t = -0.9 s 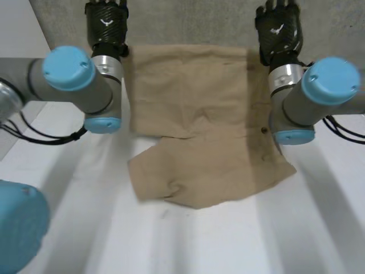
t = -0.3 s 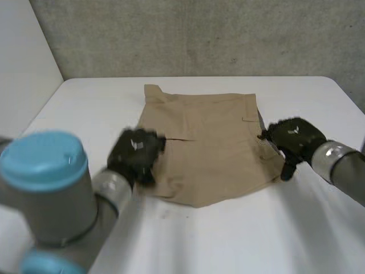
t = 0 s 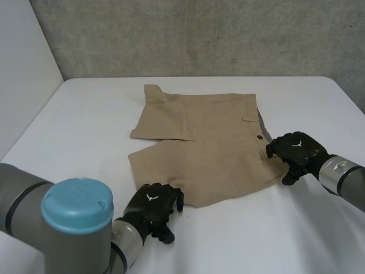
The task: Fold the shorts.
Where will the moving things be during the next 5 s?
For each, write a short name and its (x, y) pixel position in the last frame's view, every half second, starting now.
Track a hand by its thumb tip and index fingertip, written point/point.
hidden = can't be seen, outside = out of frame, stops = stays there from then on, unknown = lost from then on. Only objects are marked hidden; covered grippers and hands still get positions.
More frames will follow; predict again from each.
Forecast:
tan shorts: (204, 146) (204, 139) (204, 136) (203, 138) (203, 140) (203, 141) (198, 149) (193, 157) (189, 164) stops
left black robot hand: (169, 240)/(180, 210) (156, 198)/(166, 163) (150, 171)/(157, 139) (144, 172)/(151, 155) (147, 192)/(158, 172) (139, 177)/(149, 160) (131, 187)/(140, 171) (122, 197)/(131, 182) (116, 205)/(125, 191) (119, 205)/(127, 190) (123, 209)/(133, 192)
right black robot hand: (286, 182)/(270, 157) (284, 174)/(277, 160) (281, 164)/(278, 156) (280, 165)/(277, 158) (280, 173)/(277, 166) (279, 178)/(275, 170) (277, 185)/(272, 175) (275, 192)/(268, 181) (272, 198)/(265, 185) (269, 195)/(262, 185) (266, 194)/(260, 184)

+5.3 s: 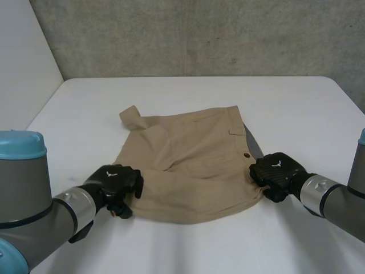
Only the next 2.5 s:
tan shorts: (189, 166) (189, 167) (191, 162) (205, 169) (207, 155) (208, 140)
left black robot hand: (127, 215)/(138, 196) (135, 217)/(145, 201) (128, 194)/(135, 183) (132, 180)/(137, 170) (147, 130)/(154, 117) (157, 106)/(165, 86)
right black robot hand: (266, 194)/(260, 184) (266, 194)/(260, 184) (273, 191)/(267, 182) (298, 179)/(289, 168) (276, 140)/(267, 123) (261, 119)/(252, 97)

